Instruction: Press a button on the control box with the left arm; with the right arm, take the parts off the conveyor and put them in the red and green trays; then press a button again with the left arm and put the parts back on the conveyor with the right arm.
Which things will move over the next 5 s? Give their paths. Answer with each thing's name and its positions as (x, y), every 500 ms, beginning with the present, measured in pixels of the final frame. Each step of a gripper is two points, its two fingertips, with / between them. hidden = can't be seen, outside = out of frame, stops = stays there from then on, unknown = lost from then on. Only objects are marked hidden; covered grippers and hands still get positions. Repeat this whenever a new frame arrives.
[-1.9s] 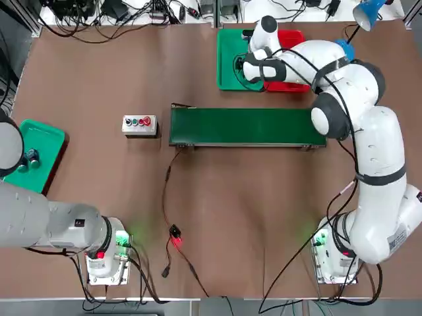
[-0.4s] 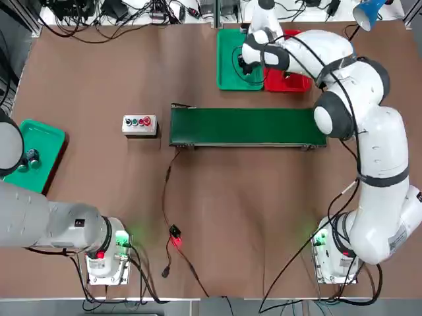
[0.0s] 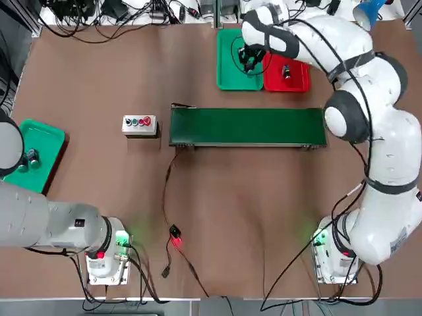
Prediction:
green push button part: (249, 66) (245, 88) (242, 104) (240, 107) (237, 113) (235, 117) (234, 119) (233, 122) stops
right gripper: (245, 67)/(254, 65) (240, 88)/(249, 85) (238, 103)/(247, 101) (236, 106)/(245, 103) (233, 111)/(242, 109) (231, 115)/(239, 113) (230, 118)/(239, 116) (229, 120)/(239, 118) (228, 115)/(241, 114) (233, 88)/(246, 86) (260, 53)/(278, 51)

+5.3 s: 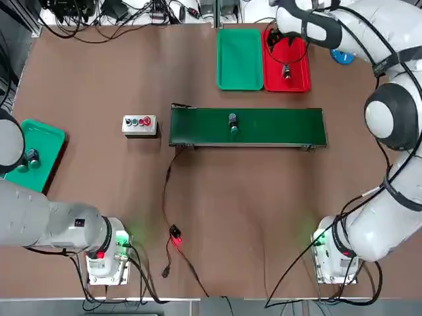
red push button part: (287, 73) (287, 73) (287, 73) (287, 73) (287, 73) (287, 73) (288, 70) (295, 62) (304, 75) (312, 92) (309, 101)
right gripper: (271, 47)/(290, 44) (276, 53)/(292, 51) (278, 62)/(293, 60) (280, 69)/(293, 67) (281, 72)/(292, 70) (282, 72)/(291, 70) (283, 69)/(291, 67) (290, 62)/(298, 59) (300, 75)/(308, 72) (307, 92)/(315, 89) (304, 100)/(313, 97)

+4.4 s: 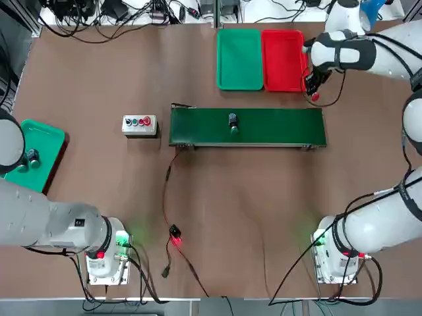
red push button part: (313, 90) (310, 99) (308, 107) (306, 110) (305, 113) stops
right gripper: (308, 90)/(316, 87) (305, 99)/(313, 95) (302, 106)/(311, 103) (301, 110)/(310, 107) (300, 113)/(308, 109) (298, 114)/(309, 110) (298, 86)/(313, 80) outside outside outside outside

